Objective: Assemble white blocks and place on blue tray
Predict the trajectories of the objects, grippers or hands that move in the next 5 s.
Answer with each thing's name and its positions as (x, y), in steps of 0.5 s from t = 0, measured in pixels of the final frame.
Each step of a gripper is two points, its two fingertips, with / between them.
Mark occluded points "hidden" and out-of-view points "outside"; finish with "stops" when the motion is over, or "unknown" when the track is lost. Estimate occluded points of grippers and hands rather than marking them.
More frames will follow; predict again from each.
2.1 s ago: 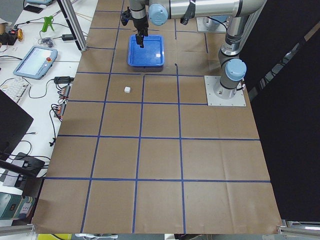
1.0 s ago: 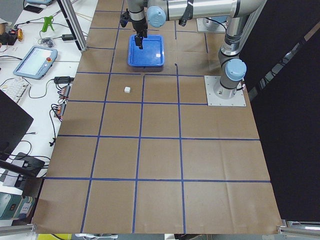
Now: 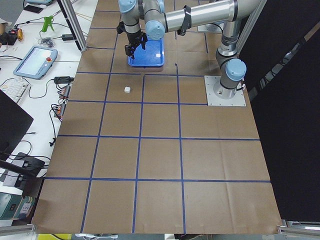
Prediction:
small white block: (127, 89) (127, 89) (127, 89) (127, 89) (127, 89) (128, 86) (129, 82) (134, 72) (141, 61) (147, 50) (149, 49)
robot's left gripper: (132, 60)/(143, 52) (125, 65)/(139, 62) (120, 75)/(133, 76) (117, 82)/(129, 85) (122, 88)/(133, 90) (125, 90)/(133, 91) (127, 86)/(132, 86) (132, 64)/(137, 64) (141, 53)/(146, 53) (146, 51)/(150, 51) (149, 51)/(153, 51)
robot's right gripper: outside outside outside outside (141, 4)/(130, 4) (140, 13)/(129, 13) (142, 21)/(132, 21) (144, 25)/(134, 25) (145, 27)/(136, 27) (145, 28)/(136, 27) (142, 28)/(137, 28)

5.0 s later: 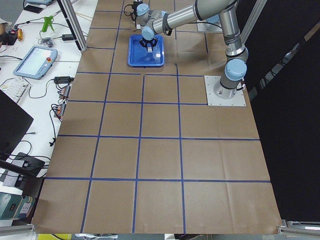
small white block: (138, 26) (137, 26) (136, 25) (135, 24) (133, 23) (136, 28) (141, 35) (145, 42) (147, 45) (148, 45) (149, 46)
robot's left gripper: (149, 52)/(153, 51) (148, 53)/(153, 52) (146, 51)/(155, 51) (142, 45)/(151, 45) (144, 37)/(154, 33) (146, 34)/(154, 26) (150, 32)/(151, 22) (151, 31)/(151, 20) stops
robot's right gripper: (142, 28)/(137, 28) (140, 28)/(136, 28) (138, 26)/(134, 25) (135, 21)/(131, 20) (136, 23)/(132, 23) (140, 33)/(136, 32) (145, 41)/(140, 40) (148, 45)/(144, 44) (151, 46)/(147, 46) stops

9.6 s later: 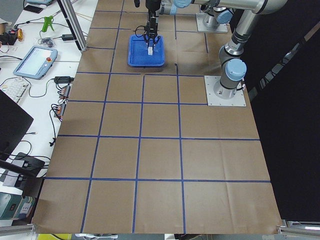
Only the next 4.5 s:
robot's right gripper: (153, 50)/(149, 50) (153, 50)/(149, 49) (153, 50)/(149, 49) (153, 50)/(149, 49) (154, 50)/(149, 49) (154, 50)/(148, 49) (153, 44)/(142, 41) (150, 28)/(139, 27) (148, 12)/(141, 9) outside

